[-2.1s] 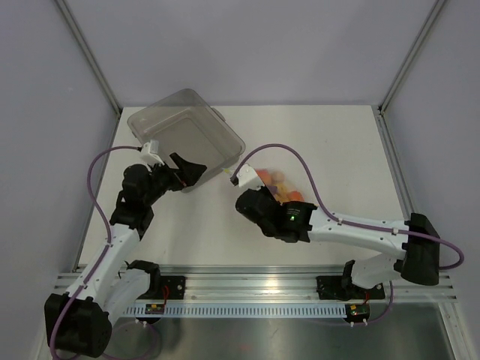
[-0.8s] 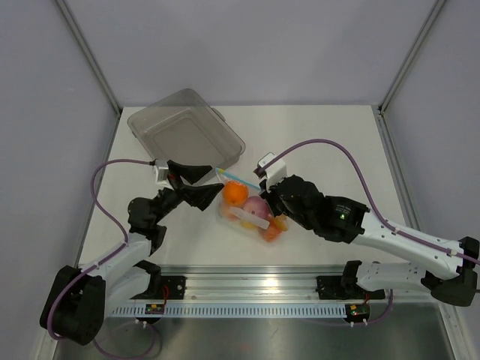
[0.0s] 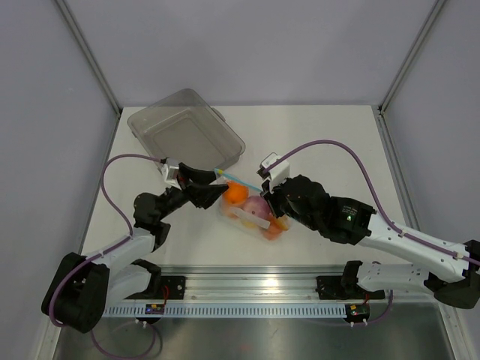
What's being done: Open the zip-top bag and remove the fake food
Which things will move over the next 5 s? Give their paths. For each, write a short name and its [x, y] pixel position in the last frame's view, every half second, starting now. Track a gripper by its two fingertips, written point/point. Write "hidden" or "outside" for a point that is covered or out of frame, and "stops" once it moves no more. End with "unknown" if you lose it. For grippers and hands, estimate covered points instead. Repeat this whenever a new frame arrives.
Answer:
clear zip-top bag of fake food: [253, 206] [252, 203] [251, 203] [249, 204] [248, 205] [246, 205] [245, 205] [246, 205] [247, 204] [242, 201] [239, 201]
robot's left gripper: [222, 173]/[228, 184] [226, 177]/[226, 178] [227, 178]/[227, 178] [228, 178]/[228, 178] [228, 179]/[228, 179] [228, 179]/[228, 179] [228, 179]/[228, 179] [228, 179]/[228, 179] [226, 180]/[226, 180] [221, 176]/[221, 176] [217, 173]/[217, 173]
robot's right gripper: [262, 192]/[262, 192] [262, 193]/[262, 193] [257, 194]/[260, 192] [236, 194]/[246, 182] [225, 184]/[235, 170] [221, 178]/[227, 168] [221, 172]/[223, 170] [223, 172]/[225, 171] [229, 178]/[230, 177] [234, 184]/[235, 182] [245, 191]/[246, 189]

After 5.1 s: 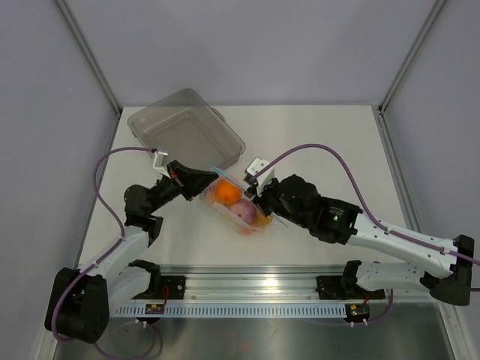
clear zip-top bag of fake food: [239, 201] [237, 201] [231, 200] [227, 197] [228, 193] [227, 193] [228, 193] [228, 193] [228, 193] [228, 194] [243, 190]
robot's left gripper: [217, 173]/[217, 173] [212, 170]/[212, 170] [205, 168]/[205, 168] [200, 166]/[200, 166] stops
robot's right gripper: [246, 191]/[247, 190] [256, 198]/[257, 197] [259, 205]/[260, 203] [259, 209]/[263, 204] [251, 202]/[260, 191] [242, 185]/[252, 175] [238, 169]/[249, 158] [233, 173]/[242, 163] [234, 171]/[240, 164] [237, 170]/[237, 170] [250, 165]/[250, 165]

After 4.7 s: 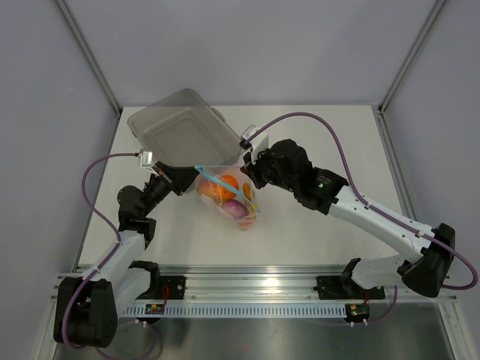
clear zip-top bag of fake food: [228, 195] [257, 185] [261, 186] stops
robot's left gripper: [200, 167]/[200, 167] [199, 167]/[201, 168] [212, 170]/[214, 171] [219, 178]/[222, 178] [241, 197]/[248, 195] [239, 193]/[248, 186] [247, 198]/[256, 186] [256, 198]/[262, 188] [258, 190]/[260, 185] [256, 190]/[256, 190] [243, 202]/[243, 202]
robot's right gripper: [242, 168]/[242, 168] [264, 158]/[264, 158] [270, 160]/[270, 160] [267, 163]/[267, 163] [267, 163]/[267, 163] [266, 164]/[266, 164] [265, 165]/[265, 165] stops

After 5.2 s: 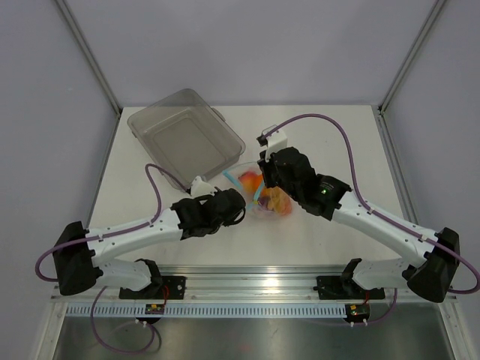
robot's left gripper: [240, 206]/[240, 206] [233, 211]/[236, 209] [213, 215]/[232, 194] [219, 208]/[236, 189] [224, 204]/[236, 187] [234, 199]/[241, 182] [243, 198]/[246, 182] [246, 193]/[247, 182] [245, 187]/[246, 181] [246, 184]/[246, 183] [243, 185]/[243, 185]

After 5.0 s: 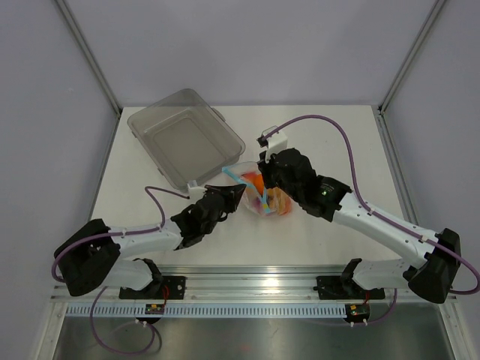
clear zip-top bag of fake food: [260, 188] [257, 188] [254, 189] [251, 192] [245, 196] [243, 197] [242, 197] [243, 204] [243, 211] [244, 214] [245, 215]
robot's left gripper: [243, 185]/[243, 185] [233, 193]/[233, 193] [226, 201]/[226, 201] [214, 208]/[214, 208] [203, 212]/[203, 212] [189, 208]/[195, 203] [191, 198]/[206, 190] [212, 192]/[228, 188] [215, 203]/[231, 201] [214, 213]/[227, 213] [217, 222]/[232, 222]
robot's right gripper: [260, 166]/[260, 166] [259, 165]/[259, 165] [256, 167]/[256, 167] [254, 170]/[254, 170] [246, 176]/[246, 176] [244, 175]/[244, 175] [241, 176]/[241, 176] [234, 183]/[236, 181] [233, 182]/[239, 177] [238, 179]/[245, 174] [239, 180]/[245, 176]

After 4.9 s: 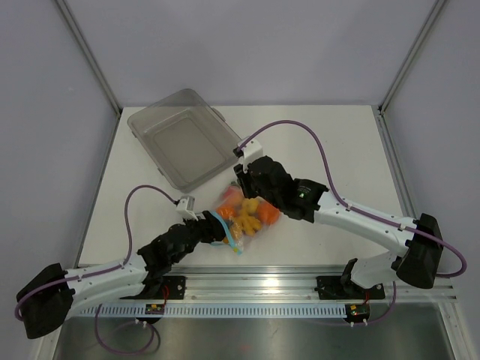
clear zip-top bag of fake food: [245, 215] [246, 215] [247, 213] [248, 211] [249, 211] [251, 211] [252, 210] [253, 211] [253, 211] [254, 209] [256, 205]
robot's left gripper: [217, 221]/[231, 221] [226, 227]/[238, 227] [234, 228]/[240, 228] [227, 224]/[233, 223] [223, 229]/[237, 227] [236, 230]/[246, 229] [239, 221]/[242, 220] [232, 223]/[240, 222] [231, 227]/[242, 224] [235, 224]/[247, 222] [244, 222]/[255, 221]
robot's right gripper: [239, 180]/[245, 176] [241, 180]/[247, 176] [241, 180]/[247, 177] [253, 174]/[269, 168] [249, 182]/[266, 175] [248, 183]/[264, 176] [248, 182]/[262, 176] [248, 182]/[262, 176] [247, 183]/[262, 177] [249, 188]/[263, 183] [259, 197]/[272, 195]

